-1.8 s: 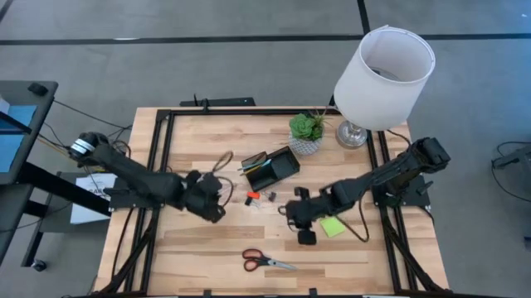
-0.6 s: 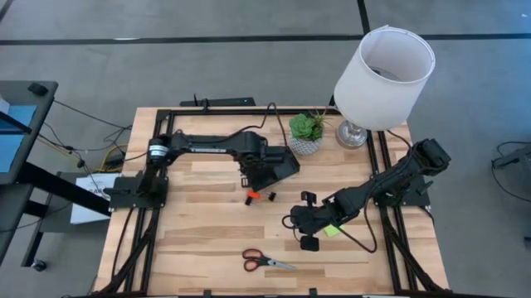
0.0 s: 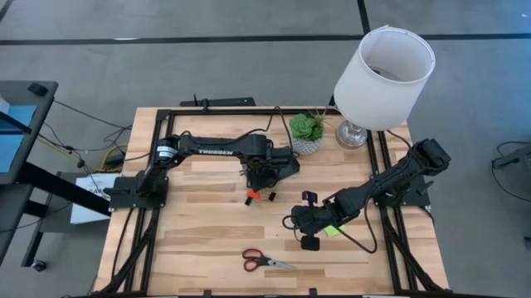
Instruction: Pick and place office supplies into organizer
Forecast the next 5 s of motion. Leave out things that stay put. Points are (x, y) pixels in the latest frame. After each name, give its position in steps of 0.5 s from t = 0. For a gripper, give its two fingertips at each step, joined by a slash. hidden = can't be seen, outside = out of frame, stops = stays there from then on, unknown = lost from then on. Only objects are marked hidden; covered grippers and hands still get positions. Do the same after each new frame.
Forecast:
robot's left gripper: (255, 162)/(255, 166) (255, 165)/(255, 168) (254, 171)/(255, 174) (221, 175)/(222, 178) (244, 221)/(244, 223) (249, 207)/(250, 213) (253, 199)/(252, 210) (249, 196)/(247, 207) (248, 194)/(248, 205) (250, 205)/(250, 216) (252, 198)/(254, 209)
robot's right gripper: (295, 226)/(295, 223) (295, 226)/(295, 223) (297, 226)/(297, 222) (305, 204)/(306, 200) (304, 213)/(304, 209) stops

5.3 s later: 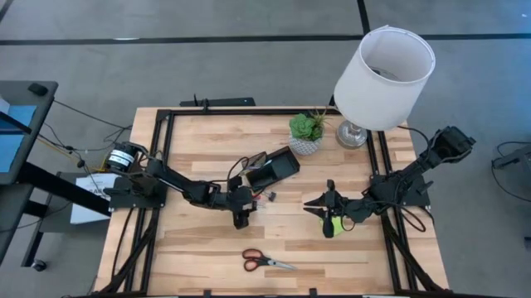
black desk organizer: (270, 168) (270, 168) (270, 168) (269, 166) (268, 164) (265, 160) (261, 157) stops
grey pen: (256, 163) (256, 163) (256, 163) hidden hidden hidden hidden hidden (247, 156) stops
black binder clip: (256, 206) (256, 206) (261, 208) hidden hidden hidden hidden hidden (268, 184) stops
robot's left gripper: (254, 198)/(256, 209) (255, 202)/(257, 212) (258, 205)/(260, 212) (271, 187)/(273, 194) (265, 172)/(269, 179) (261, 168)/(266, 177) (269, 171)/(273, 181) (266, 179)/(268, 191) (226, 183)/(229, 194) (211, 156)/(217, 167) (233, 196)/(237, 206)

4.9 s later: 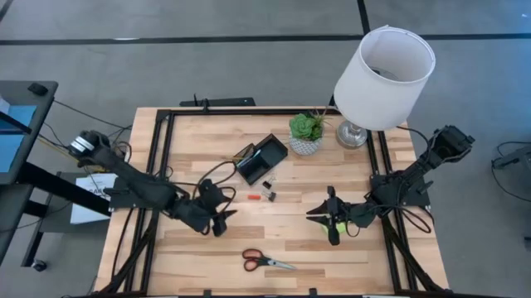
orange eraser: (254, 197) (254, 197) (254, 197) (254, 197) (258, 193) (264, 183) (264, 168) hidden hidden (256, 172) (256, 172)
robot's left gripper: (233, 198)/(237, 209) (225, 190)/(230, 198) (240, 196)/(243, 205) (250, 192)/(253, 202) (254, 197)/(254, 198) (265, 177)/(265, 177) (261, 170)/(261, 171) (258, 162)/(261, 165) (268, 163)/(271, 168) (240, 148)/(243, 154) (226, 147)/(229, 153)
robot's right gripper: (307, 218)/(307, 214) (306, 218)/(306, 214) (306, 218)/(306, 214) (306, 218)/(306, 214) (306, 218)/(306, 214) (307, 218)/(307, 214) (307, 218)/(307, 214) (307, 218)/(307, 214) (305, 213)/(306, 209) (289, 203)/(290, 198) (275, 204)/(275, 193)

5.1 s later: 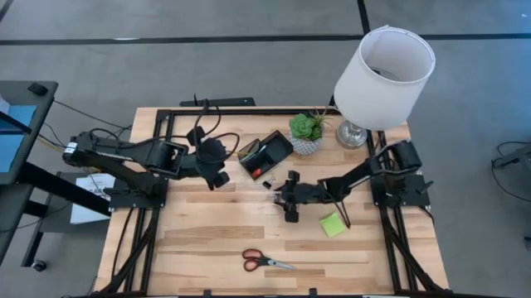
black binder clip: (275, 198) (277, 199) (278, 202) (276, 202) (272, 197) (259, 175) hidden (264, 166) stops
robot's left gripper: (226, 147)/(229, 153) (226, 151)/(229, 157) (226, 151)/(229, 157) (227, 152)/(229, 158) (228, 149)/(232, 155) (229, 149)/(232, 155) (229, 151)/(232, 157) (229, 151)/(232, 157) (233, 171)/(233, 178) (207, 213)/(203, 220) (212, 208)/(210, 215)
robot's right gripper: (273, 202)/(274, 191) (274, 203)/(274, 193) (276, 209)/(275, 197) (277, 210)/(276, 198) (271, 203)/(271, 198) (257, 176)/(258, 170) (259, 166)/(262, 158) (256, 174)/(259, 162) (266, 198)/(267, 186) (284, 207)/(284, 196) (281, 204)/(285, 194)

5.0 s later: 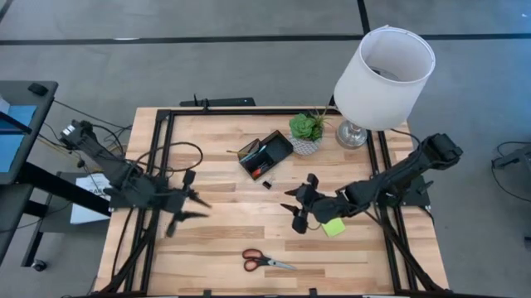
robot's left gripper: (212, 208)/(210, 215) (221, 205)/(221, 212) (224, 197)/(224, 204) (226, 189)/(226, 195) (226, 186)/(227, 192) (226, 187)/(227, 193) (226, 190)/(227, 196) stops
robot's right gripper: (281, 204)/(285, 194) (277, 202)/(281, 192) (270, 201)/(274, 192) (267, 186)/(272, 180) (261, 182)/(264, 178) (257, 181)/(260, 176) (260, 181)/(264, 174) (262, 179)/(266, 173) (260, 182)/(261, 180) (259, 182)/(260, 181) (260, 161)/(260, 161)

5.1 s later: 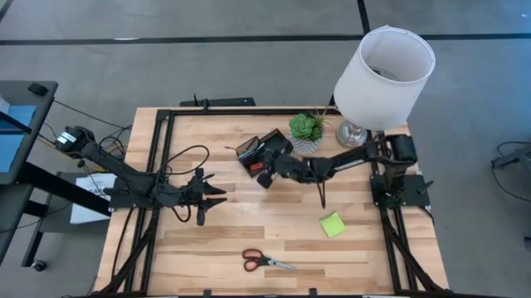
robot's right gripper: (259, 157)/(259, 157) (257, 162)/(258, 160) (248, 183)/(249, 179) (264, 235)/(263, 230) (296, 223)/(297, 219) (328, 224)/(328, 220) (322, 219)/(322, 215) (325, 222)/(324, 218) (322, 222)/(321, 218) (324, 222)/(324, 218) (315, 216)/(315, 216)

